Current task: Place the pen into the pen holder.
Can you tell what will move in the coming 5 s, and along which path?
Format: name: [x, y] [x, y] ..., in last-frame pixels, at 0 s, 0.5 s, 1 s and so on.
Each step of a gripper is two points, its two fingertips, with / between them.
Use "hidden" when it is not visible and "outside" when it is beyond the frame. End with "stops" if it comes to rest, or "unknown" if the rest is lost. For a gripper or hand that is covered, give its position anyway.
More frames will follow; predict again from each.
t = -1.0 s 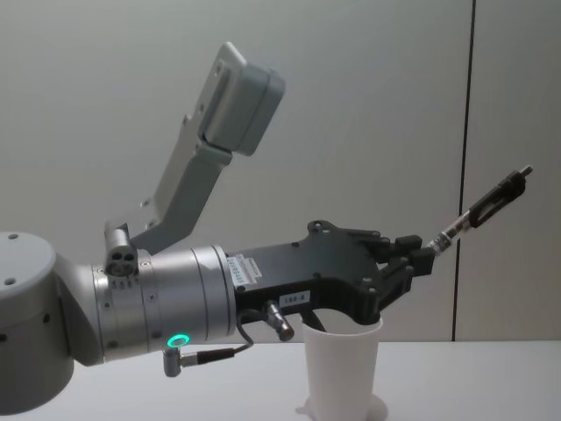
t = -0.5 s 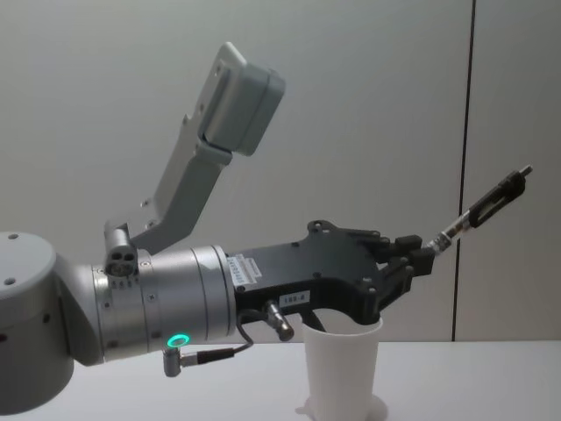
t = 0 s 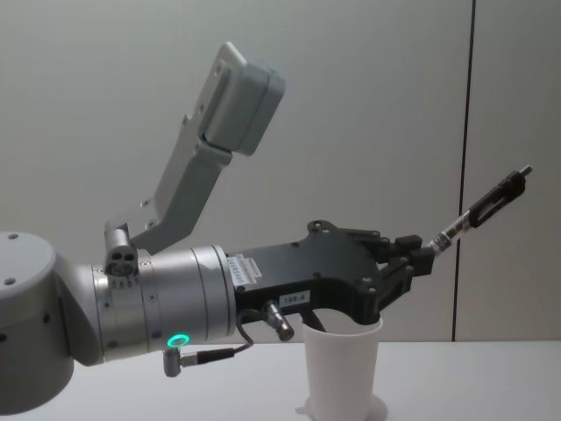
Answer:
right gripper: outside [558, 239]/[559, 274] [535, 225]/[547, 261] [507, 208]/[529, 245] [490, 196]/[516, 235] [485, 187]/[509, 227] [481, 180]/[504, 222] [477, 175]/[498, 220] [475, 174]/[493, 215] [479, 178]/[490, 196] [480, 177]/[487, 186]

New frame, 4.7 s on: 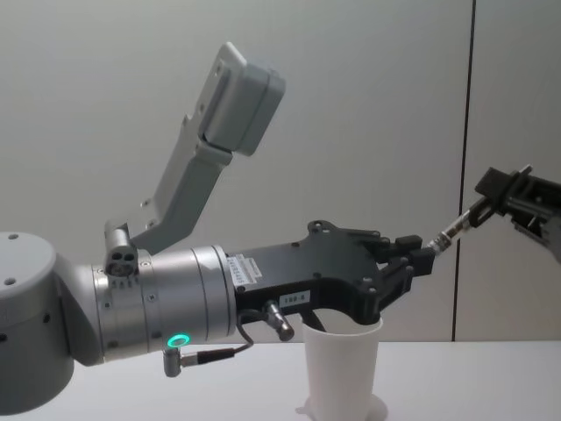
black and clear retractable pen: [455, 230] [452, 227] [449, 224] [461, 217] [482, 208] [469, 194] [429, 203] [396, 216] [374, 235] [368, 251] [363, 301]
left gripper: [421, 245]/[433, 259] [416, 240]/[442, 266] [411, 234]/[451, 273] [405, 230]/[458, 279] [400, 227]/[463, 284] stops
right gripper: [481, 179]/[488, 189] [479, 176]/[486, 185] [478, 172]/[484, 181] [488, 165]/[493, 174] [506, 156]/[511, 163] [485, 145]/[490, 150] [439, 155]/[443, 159] [402, 167]/[405, 171] [378, 183]/[381, 187] [367, 198]/[370, 201] [357, 211]/[370, 215]

